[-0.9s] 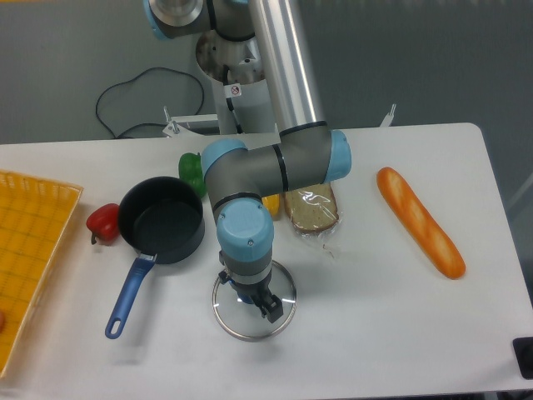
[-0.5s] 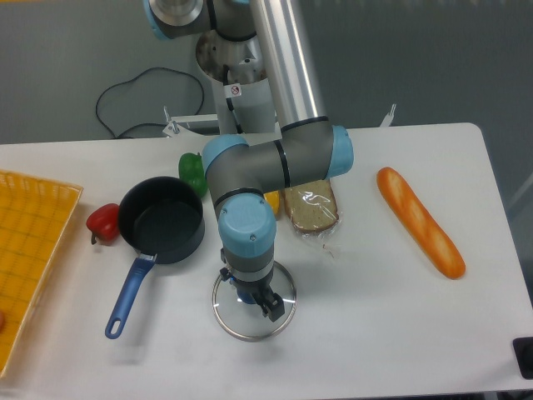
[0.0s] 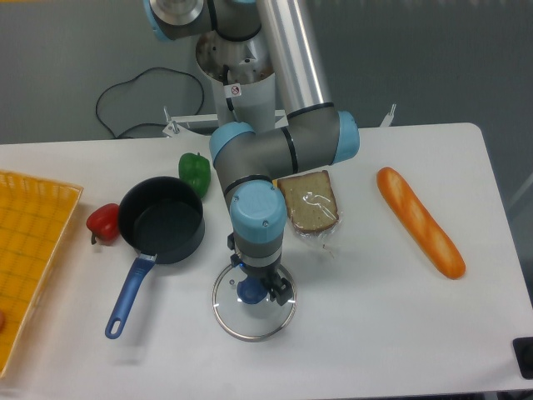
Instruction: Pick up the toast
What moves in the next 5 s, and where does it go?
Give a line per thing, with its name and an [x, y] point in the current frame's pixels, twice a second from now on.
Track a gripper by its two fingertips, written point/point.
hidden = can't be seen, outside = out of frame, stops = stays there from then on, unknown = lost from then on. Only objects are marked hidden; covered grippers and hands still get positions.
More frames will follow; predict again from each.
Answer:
gripper: [276, 295]/[247, 262] [292, 287]/[259, 259] [307, 288]/[270, 263] [328, 289]/[298, 257] [328, 282]/[302, 248] [334, 267]/[292, 252] [337, 248]/[294, 254] [338, 238]/[298, 247] [337, 239]/[298, 248] [335, 241]/[299, 249] [333, 243]/[302, 250]

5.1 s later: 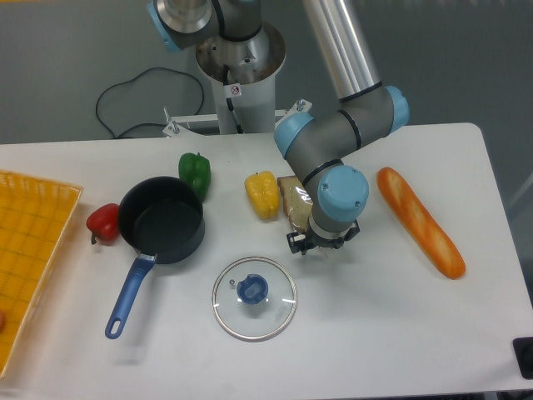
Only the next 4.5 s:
plastic-wrapped toast slice: [308, 202] [308, 202] [309, 202] [312, 206] [323, 209] [317, 220] [279, 228] [254, 229] [238, 229] [236, 228]
gripper: [332, 243]/[303, 250] [328, 244]/[308, 249] [322, 248]/[317, 249] [321, 253]/[321, 253] [316, 240]/[316, 240] [287, 236]/[287, 236] [232, 240]/[232, 240] [191, 237]/[191, 237] [185, 233]/[185, 233] unknown

